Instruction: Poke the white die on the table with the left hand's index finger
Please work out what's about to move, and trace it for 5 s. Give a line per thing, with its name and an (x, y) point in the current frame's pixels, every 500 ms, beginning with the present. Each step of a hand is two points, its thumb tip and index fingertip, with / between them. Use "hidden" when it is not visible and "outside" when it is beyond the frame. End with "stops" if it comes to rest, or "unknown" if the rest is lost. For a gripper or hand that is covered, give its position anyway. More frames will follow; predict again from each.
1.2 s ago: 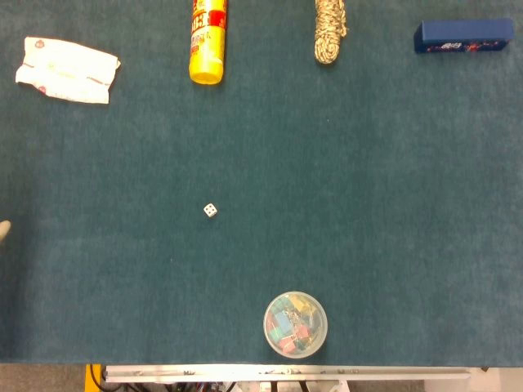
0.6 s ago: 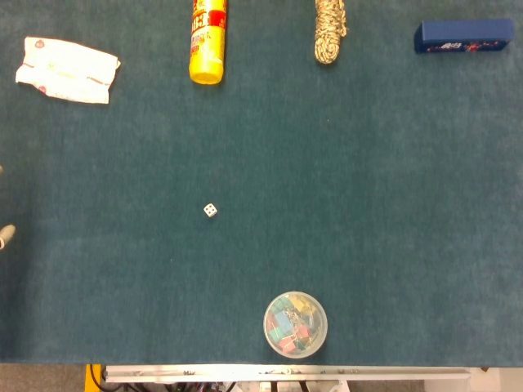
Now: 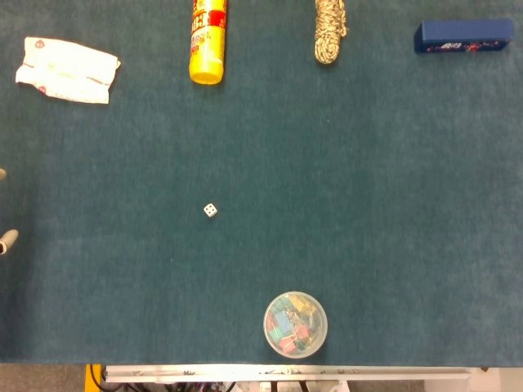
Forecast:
white die: (210, 210) (210, 210) (210, 210) (210, 210) (210, 210) (210, 210) (210, 210) (210, 210) (209, 209) (206, 206) (202, 200)
robot hand: (15, 232)/(4, 175) (37, 220)/(48, 188) (87, 232)/(112, 211) (131, 244)/(162, 223) (164, 242)/(198, 220) (183, 242)/(213, 225) (192, 240)/(220, 222) (193, 238)/(220, 220) (191, 236)/(217, 219) (186, 232)/(213, 213) (182, 225)/(209, 206)

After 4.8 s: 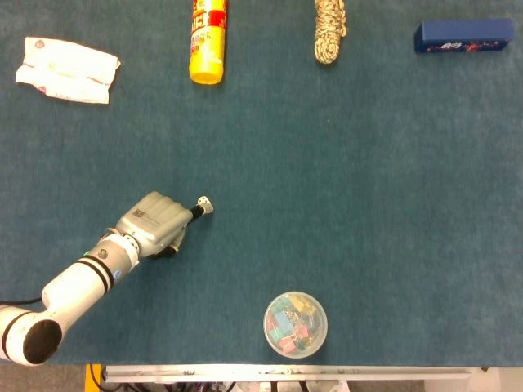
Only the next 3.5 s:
white die: (203, 203) (199, 197) (197, 194) (196, 194) (192, 192) (186, 189) (182, 185) (182, 186)
robot hand: (184, 228)/(211, 209) (180, 221)/(206, 202) (182, 222)/(207, 202) (181, 219)/(207, 200) (175, 214)/(200, 196) (170, 210)/(194, 192) (167, 207)/(190, 189) (158, 209)/(186, 185)

